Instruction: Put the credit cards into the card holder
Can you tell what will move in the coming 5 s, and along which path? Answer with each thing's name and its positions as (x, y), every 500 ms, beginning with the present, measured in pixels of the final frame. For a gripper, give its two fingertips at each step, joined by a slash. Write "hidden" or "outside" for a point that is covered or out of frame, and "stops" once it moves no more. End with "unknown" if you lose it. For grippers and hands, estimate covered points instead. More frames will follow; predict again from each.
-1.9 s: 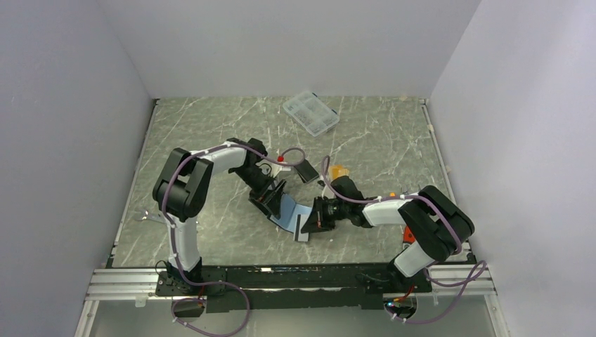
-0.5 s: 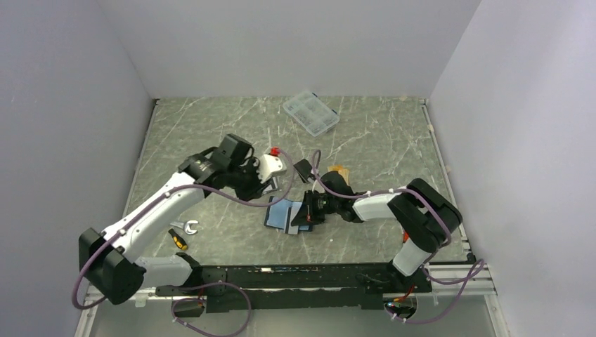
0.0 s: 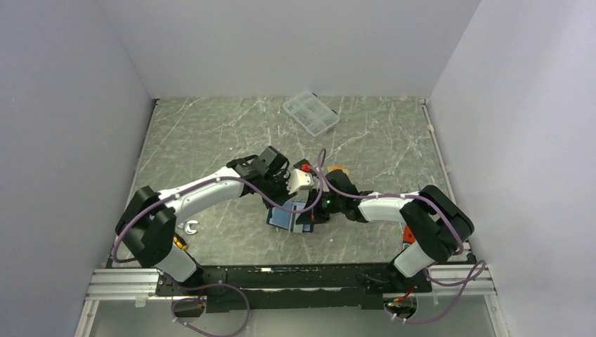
silver card with black stripe: (298, 219) (303, 217) (308, 212) stops
robot's left gripper: (281, 201)/(282, 205) (275, 209)/(276, 211) (276, 211)/(277, 212) (276, 211)/(277, 214) (277, 216)/(278, 219) (272, 217)/(272, 220) (273, 214)/(273, 215) (279, 208)/(279, 209) (277, 214)/(277, 214) (279, 215)/(279, 215) (286, 215)/(286, 215)
robot's right gripper: (297, 222)/(297, 222) (303, 219)/(303, 219) (306, 213)/(307, 213) (309, 207)/(309, 207) (307, 212)/(307, 212) stops

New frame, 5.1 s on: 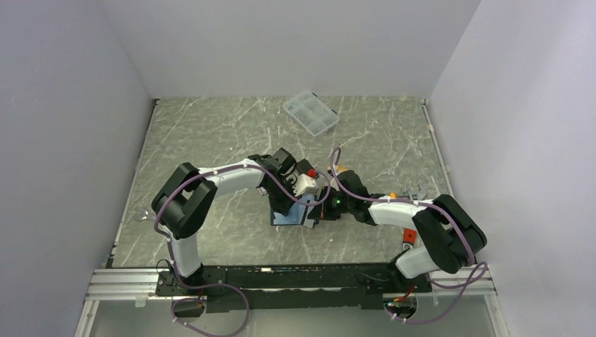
silver card with black stripe: (309, 214) (319, 209) (314, 209) (307, 208) (301, 208) (298, 211) stops
robot's left gripper: (287, 215)/(287, 215) (289, 216)/(289, 216) (291, 215)/(291, 215) (276, 213)/(276, 215) (269, 217)/(269, 219) (269, 217)/(269, 218) (269, 217)/(269, 218) (269, 217)/(269, 218) (269, 218)/(269, 218) (269, 218)/(269, 218) (271, 213)/(271, 213)
robot's right gripper: (309, 216)/(309, 216) (319, 212)/(319, 212) (314, 212)/(314, 212) (308, 210)/(309, 210) (300, 209)/(301, 209) (299, 213)/(299, 213) (294, 215)/(294, 215) (293, 215)/(293, 215) (293, 215)/(293, 215) (289, 215)/(292, 216) (284, 211)/(298, 214)

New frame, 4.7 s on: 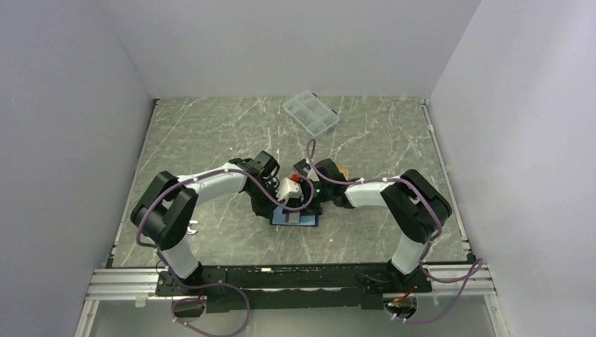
robot's left gripper: (270, 218)/(270, 218) (264, 206)/(264, 206) (256, 201)/(256, 201) (282, 208)/(282, 208) (286, 218)/(286, 218) (285, 220)/(285, 220) (282, 210)/(282, 210) (262, 202)/(262, 203) stops
robot's right gripper: (283, 212)/(294, 215) (281, 211)/(298, 215) (277, 212)/(298, 214) (280, 211)/(299, 216) (283, 215)/(299, 220) (291, 215)/(308, 219) (287, 216)/(306, 218) (275, 219)/(297, 218) (280, 218)/(304, 217) (274, 211)/(298, 211) (274, 213)/(293, 212)

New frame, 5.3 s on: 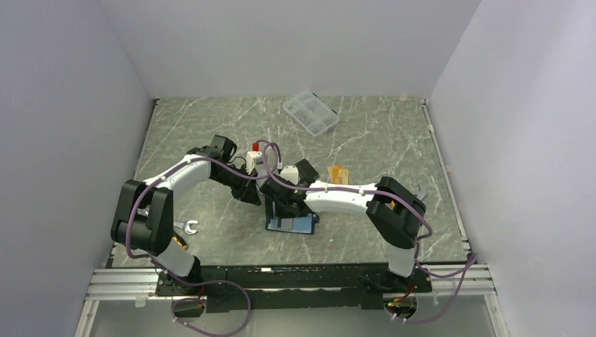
robot's left gripper: (261, 203)/(261, 203) (261, 206)/(261, 206) (263, 212)/(263, 212) (269, 214)/(269, 214) (270, 216)/(270, 216) (271, 217)/(271, 217) (271, 216)/(271, 216) (271, 168)/(278, 177) (265, 161)/(279, 177) (283, 162)/(295, 176) (287, 163)/(298, 175)
robot's right gripper: (272, 215)/(294, 213) (270, 216)/(290, 214) (271, 216)/(288, 215) (276, 217)/(295, 216) (296, 212)/(296, 212) (290, 219)/(291, 219) (290, 210)/(298, 211) (314, 167)/(329, 172) (305, 156)/(321, 160) (303, 161)/(318, 165) (305, 164)/(316, 167)

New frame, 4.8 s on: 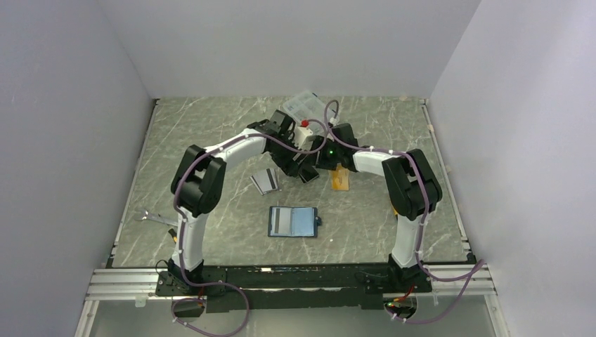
robot's left gripper: (287, 164)/(297, 176) (289, 161)/(300, 172) (289, 161)/(300, 173) (292, 162)/(303, 174) (294, 161)/(304, 172) (300, 163)/(309, 174) (298, 164)/(307, 174) (296, 162)/(305, 173) stops
robot's right gripper: (304, 163)/(316, 166) (307, 168)/(316, 171) (309, 173)/(317, 177) (313, 167)/(320, 171) (311, 170)/(316, 174) (312, 170)/(318, 174) (313, 170)/(319, 174) (314, 169)/(319, 173) (315, 171)/(319, 173) (320, 170)/(321, 171) (326, 169)/(326, 169)

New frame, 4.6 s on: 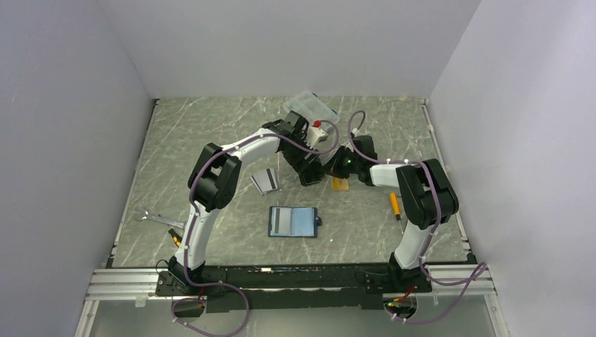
black card: (312, 171) (309, 172) (305, 173) (302, 172) (295, 164) (283, 166) (281, 164) (294, 182) (309, 203) (314, 215) (318, 225)
robot's left gripper: (297, 162)/(307, 174) (291, 157)/(304, 172) (288, 175)/(293, 178) (290, 179)/(291, 178) (286, 173)/(287, 172) (279, 167)/(279, 167) (277, 165)/(277, 165) (276, 165)/(276, 165) (275, 185)/(279, 187) (274, 216)/(279, 221) (274, 216)/(279, 220)
robot's right gripper: (321, 170)/(322, 170) (328, 172)/(328, 172) (316, 175)/(317, 175) (307, 171)/(308, 171) (301, 165)/(301, 165) (290, 168)/(290, 168) (289, 161)/(290, 162) (282, 164)/(282, 164) (308, 195)/(308, 195) (322, 224)/(322, 224) (320, 225)/(320, 226)

